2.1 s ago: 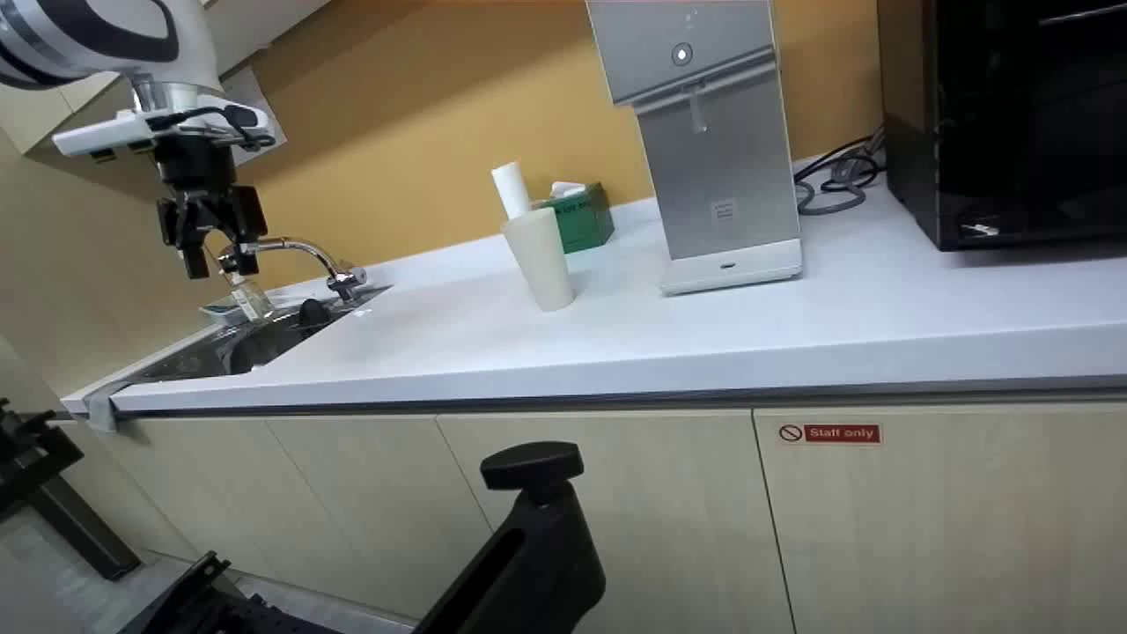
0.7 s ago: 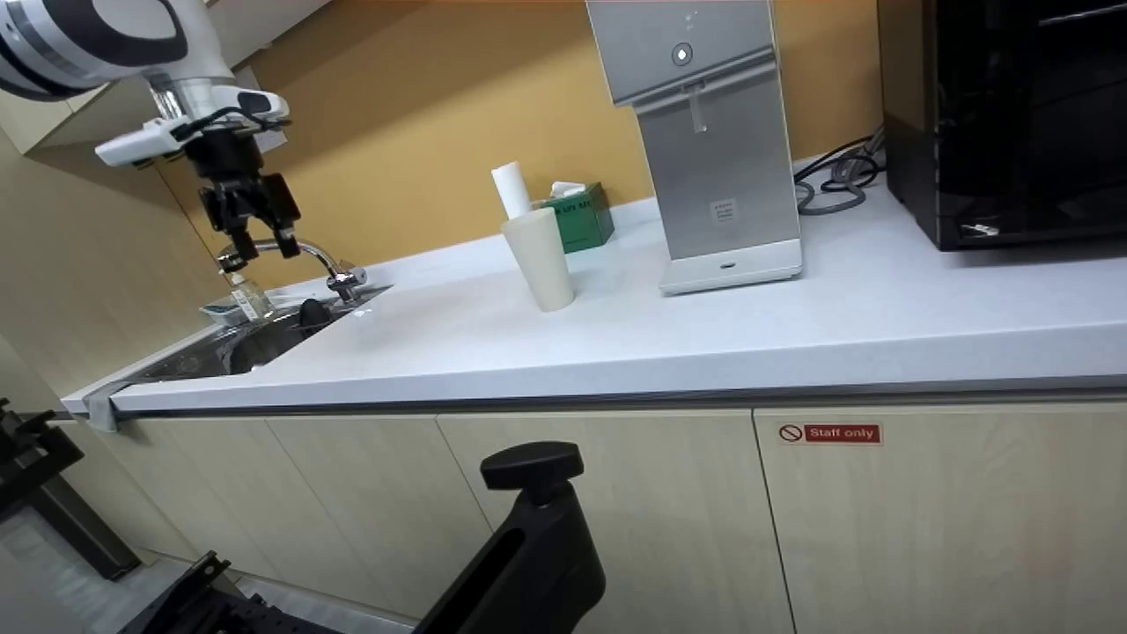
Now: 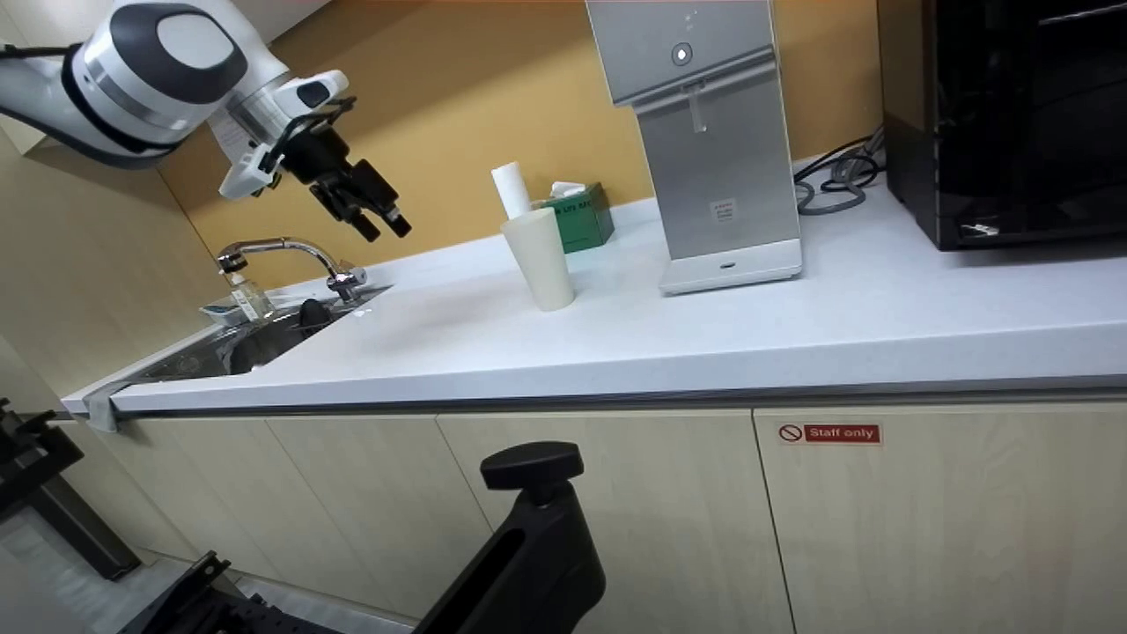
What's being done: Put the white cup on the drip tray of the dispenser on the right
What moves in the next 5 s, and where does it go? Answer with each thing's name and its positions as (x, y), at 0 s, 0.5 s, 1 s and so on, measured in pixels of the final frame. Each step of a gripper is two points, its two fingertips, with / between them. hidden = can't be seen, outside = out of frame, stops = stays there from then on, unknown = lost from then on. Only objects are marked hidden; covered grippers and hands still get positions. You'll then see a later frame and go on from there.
gripper: (405, 232)/(375, 237) (423, 222)/(397, 229) (471, 196)/(455, 206) (476, 242)/(466, 237) (479, 247)/(468, 241) (496, 245)/(476, 249) (516, 239)/(490, 247) (523, 245)/(497, 249) (533, 246)/(511, 249) (544, 247)/(520, 248) (559, 245)/(536, 245)

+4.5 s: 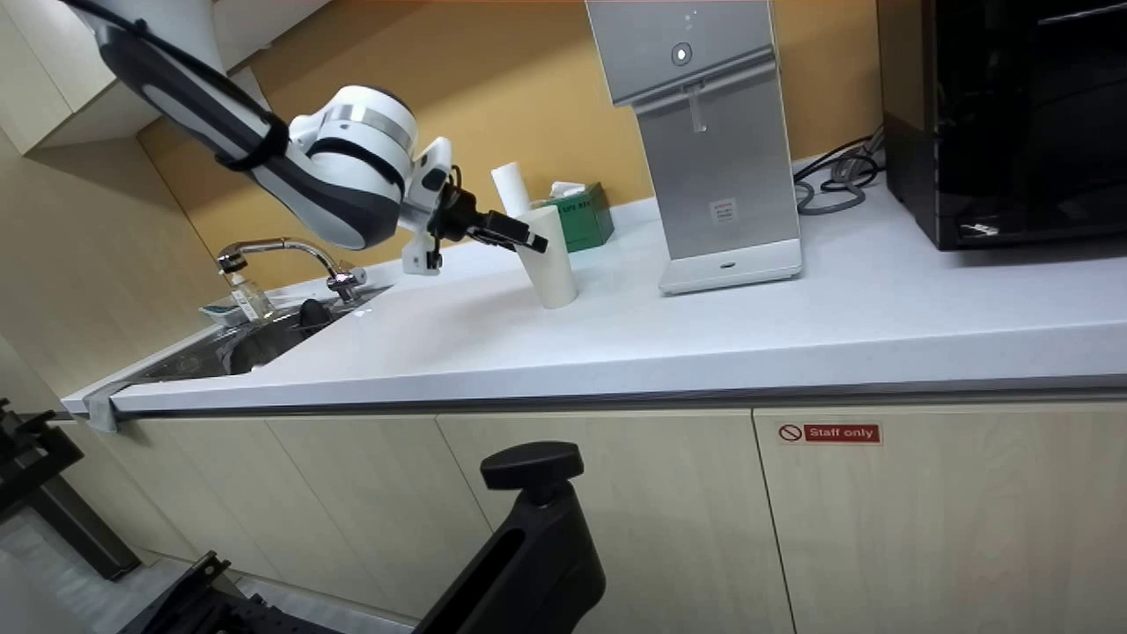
white cup: (544, 255) (542, 238) (540, 222) (542, 208) (555, 208) (605, 197) (640, 201) (652, 207) (660, 207) (673, 201) (685, 201)
gripper: (545, 247)/(521, 248) (559, 245)/(537, 245) (554, 224)/(534, 226) (540, 191)/(526, 192) (558, 200)/(545, 201) (606, 183)/(592, 186) (647, 191)/(626, 194) (659, 194)/(635, 198) (670, 195)/(645, 199) (681, 185)/(652, 191) (701, 189)/(670, 195)

